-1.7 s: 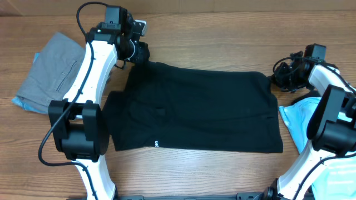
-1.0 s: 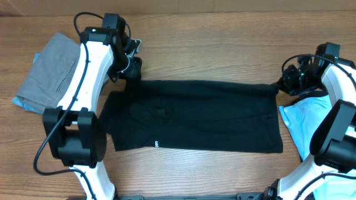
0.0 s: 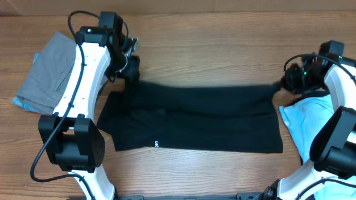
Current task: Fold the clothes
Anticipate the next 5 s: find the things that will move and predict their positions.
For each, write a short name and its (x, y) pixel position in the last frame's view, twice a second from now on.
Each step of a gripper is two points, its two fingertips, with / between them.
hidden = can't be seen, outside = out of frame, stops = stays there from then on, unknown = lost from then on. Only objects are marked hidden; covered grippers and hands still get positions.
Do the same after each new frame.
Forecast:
black shirt: (191, 116) (191, 119) (192, 122) (192, 126) (192, 126) (192, 126) (195, 126) (176, 118) (171, 118) (182, 119) (194, 117)
robot's left gripper: (132, 74)/(132, 75) (129, 91)/(130, 91) (131, 117)/(131, 117) (129, 124)/(131, 124) (123, 122)/(129, 122) (136, 106)/(142, 107) (141, 125)/(141, 125) (120, 111)/(120, 111) (121, 111)/(121, 111) (121, 111)/(121, 111) (111, 92)/(111, 92)
robot's right gripper: (278, 83)/(278, 83) (273, 93)/(273, 93) (290, 116)/(290, 116) (289, 122)/(293, 125) (285, 118)/(289, 122) (278, 106)/(284, 111) (264, 102)/(267, 104) (260, 114)/(271, 125) (239, 128)/(246, 135) (264, 132)/(265, 132) (261, 107)/(261, 108)

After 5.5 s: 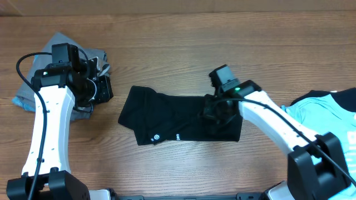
robot's left gripper: (112, 95)/(112, 95) (112, 96)/(112, 96) (112, 96)/(112, 96) (112, 96)/(112, 96) (112, 97)/(112, 97) (112, 99)/(113, 99) (112, 99)/(113, 99) (113, 109)/(118, 108) (114, 113)/(127, 110) (119, 114)/(132, 111) (134, 110)/(146, 106)
robot's right gripper: (206, 114)/(206, 114) (183, 119)/(190, 120) (218, 106)/(222, 107) (176, 104)/(177, 104) (206, 114)/(206, 114) (170, 136)/(170, 136) (202, 104)/(202, 104) (165, 110)/(165, 110) (197, 112)/(198, 112) (203, 128)/(204, 129) (203, 128)/(204, 128)

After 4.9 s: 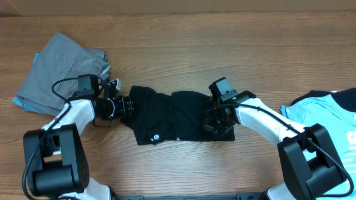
black shirt: (176, 117) (188, 118) (165, 109) (158, 107) (167, 112) stops
robot's left gripper: (128, 110)/(141, 107) (153, 116)/(155, 115) (128, 106)/(128, 106) (158, 94)/(160, 94) (166, 103)/(176, 105) (155, 89)/(165, 90) (150, 110)/(154, 111) (135, 124)/(138, 124) (142, 94)/(146, 94) (164, 85)/(167, 84) (141, 79)/(143, 79)
robot's right gripper: (203, 128)/(204, 128) (203, 128)/(204, 128) (207, 133)/(208, 133) (208, 132)/(209, 132) (210, 133)/(210, 133) (210, 123)/(214, 124) (188, 111)/(190, 112) (189, 131)/(189, 131) (185, 108)/(185, 108) (185, 109)/(185, 109) (194, 122)/(194, 122)

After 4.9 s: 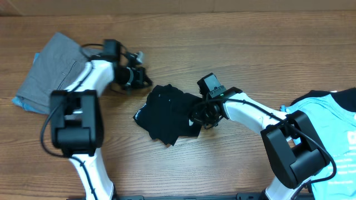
black shirt: (169, 114) (169, 114) (169, 114) (170, 114) (161, 107) (113, 61) (77, 66) (75, 69) (73, 71) stops
robot's left gripper: (152, 84)/(153, 84) (129, 87)/(148, 82) (137, 105)/(153, 102) (159, 106)/(167, 104) (160, 108)/(161, 108) (102, 49)/(103, 48) (56, 68)/(64, 63) (8, 83)/(15, 73) (60, 48)/(72, 46) (68, 91)/(111, 103) (59, 101)/(105, 110)
robot's right gripper: (192, 120)/(192, 120) (194, 115)/(195, 115) (181, 120)/(182, 120) (181, 123)/(181, 123) (190, 134)/(190, 134) (195, 114)/(195, 114) (195, 114)/(195, 114) (196, 116)/(196, 116) (210, 104)/(210, 104) (237, 91)/(268, 90) (243, 95)/(273, 93)

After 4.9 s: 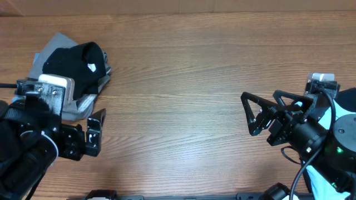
robot's left gripper: (58, 102)/(104, 111) (59, 101)/(105, 110) (59, 101)/(105, 110) (59, 101)/(105, 110) (58, 101)/(104, 110) (58, 101)/(104, 110) (58, 101)/(104, 110) (58, 101)/(104, 110) (58, 101)/(104, 110) (57, 67)/(105, 77) (85, 92)/(123, 103)
robot's right gripper: (243, 95)/(274, 92) (236, 106)/(265, 101) (238, 103)/(272, 94) (270, 90)/(310, 78) (247, 119)/(278, 109) (243, 128)/(271, 119) (238, 131)/(264, 123) stops

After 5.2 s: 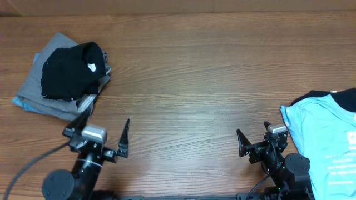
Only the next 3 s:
robot's left gripper: (91, 109)/(127, 119) (105, 115)/(136, 124) (110, 114)/(139, 123) stops

